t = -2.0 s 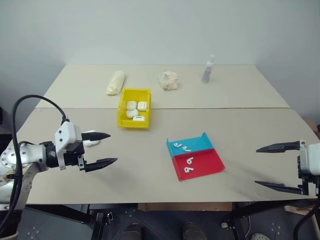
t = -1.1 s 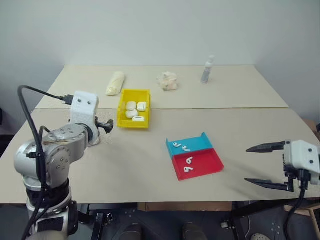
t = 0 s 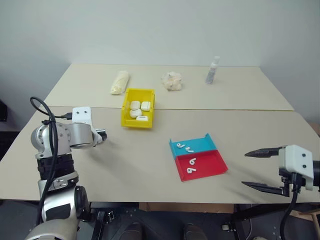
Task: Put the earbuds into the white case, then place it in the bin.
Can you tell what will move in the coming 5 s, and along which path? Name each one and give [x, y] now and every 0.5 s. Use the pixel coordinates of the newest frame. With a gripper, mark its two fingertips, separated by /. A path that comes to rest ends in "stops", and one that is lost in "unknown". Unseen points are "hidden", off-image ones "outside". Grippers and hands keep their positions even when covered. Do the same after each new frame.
white earbud charging case: hidden hidden hidden hidden hidden [99, 111] [140, 112] [153, 130] [149, 140] stops
left gripper: [78, 133]/[105, 133] [81, 133]/[106, 134] [82, 134]/[106, 134] [82, 134]/[106, 134] [85, 136]/[102, 136] [91, 112]/[108, 115] [134, 109]/[151, 120] [147, 125]/[162, 139] [145, 134]/[158, 149] stops
right gripper: [244, 155]/[241, 182] [245, 156]/[241, 182] [245, 157]/[240, 183] [245, 159]/[240, 185] [245, 159]/[239, 185] [245, 150]/[240, 178] [235, 140]/[235, 170] [211, 146]/[220, 176] [193, 154]/[197, 174] [187, 161]/[191, 173] [187, 164]/[189, 173]

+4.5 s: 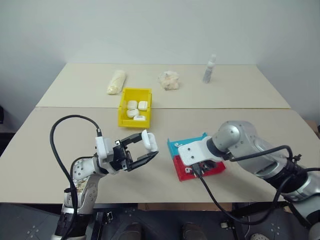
white earbud charging case: [150, 141] [149, 141] [148, 141] [148, 141] [148, 141] [148, 140] [155, 132] [171, 124] [175, 123] stops
white earbud: [189, 170] hidden hidden hidden hidden hidden [198, 127] [205, 89] [190, 98] [181, 110] [179, 116]
left gripper: [145, 134]/[159, 151] [145, 134]/[159, 151] [144, 134]/[158, 151] [144, 134]/[158, 151] [143, 134]/[157, 151] [143, 134]/[157, 151] [149, 126]/[165, 144] [164, 118]/[182, 139] [168, 118]/[187, 139] stops
right gripper: [187, 161]/[191, 173] [187, 164]/[189, 173] [186, 166]/[188, 173] [186, 166]/[188, 173] [186, 167]/[187, 172] [186, 167]/[187, 172] [195, 130]/[194, 138] [200, 84]/[199, 95] [185, 93]/[184, 104] [177, 105]/[176, 115] [178, 107]/[176, 122]

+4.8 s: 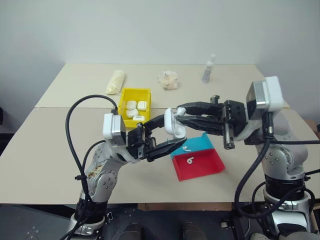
white earbud charging case: [175, 124] [174, 126] [151, 142] [142, 151] [142, 150] [142, 150] [142, 151] [142, 151] [142, 150] [152, 137] [167, 124]
white earbud: [180, 113] [178, 120] [153, 136] [143, 146] [143, 145] [143, 146] [143, 146] [142, 146] [143, 145] [153, 132] [169, 119]
white earbud: hidden hidden [177, 145] [178, 145] [176, 145] [175, 145] [174, 145] [174, 145] [175, 142] [187, 116] [201, 80]
left gripper: [169, 118]/[187, 139] [169, 121]/[186, 142] [146, 136]/[160, 152] [138, 145]/[151, 160] [138, 145]/[151, 160] [137, 145]/[151, 160] [137, 146]/[151, 161] [137, 146]/[150, 161] [138, 144]/[151, 160] [147, 132]/[162, 148] [161, 121]/[179, 134]
right gripper: [177, 107]/[175, 118] [179, 106]/[178, 127] [194, 110]/[194, 128] [178, 124]/[182, 138] [173, 136]/[177, 147] [172, 139]/[176, 147] [171, 141]/[175, 147] [171, 142]/[174, 147] [173, 140]/[175, 144] [186, 113]/[185, 120] [201, 77]/[196, 85]

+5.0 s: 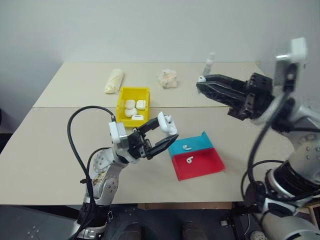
white earbud charging case: [167, 124] [171, 122] [173, 121] [174, 122] [174, 124] [174, 127] [181, 127] [181, 127] [168, 113] [141, 96] [131, 102]
white earbud: [169, 119] [172, 116] [175, 116] [176, 116] [176, 118] [176, 121] hidden hidden hidden hidden hidden
white earbud: [201, 80] [190, 103] [183, 114] [181, 119] [179, 125] [178, 131] [185, 132] hidden hidden hidden hidden
left gripper: [161, 121]/[179, 134] [164, 119]/[183, 133] [166, 118]/[186, 134] [166, 118]/[186, 135] [167, 120]/[186, 136] [169, 123]/[186, 138] [174, 122]/[190, 136] [174, 122]/[190, 136] [161, 109]/[177, 122] [135, 96]/[150, 101] [122, 98]/[142, 97]
right gripper: [201, 77]/[196, 85] [190, 99]/[186, 107] [183, 110]/[179, 118] [181, 115]/[176, 124] [184, 116]/[180, 124] [190, 113]/[188, 121] [168, 119]/[167, 122] [166, 123]/[165, 126] [188, 99]/[187, 101] [204, 100]/[204, 102] [207, 115]/[207, 117]

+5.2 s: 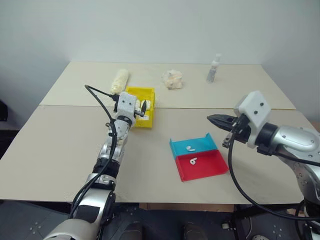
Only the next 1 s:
white earbud charging case: [132, 110] [131, 118] [129, 119]
left gripper: [122, 101]/[146, 100] [134, 103]/[148, 118] [121, 136]/[125, 158]
right gripper: [207, 116]/[207, 119] [223, 136]/[223, 138] [253, 164]/[253, 166]

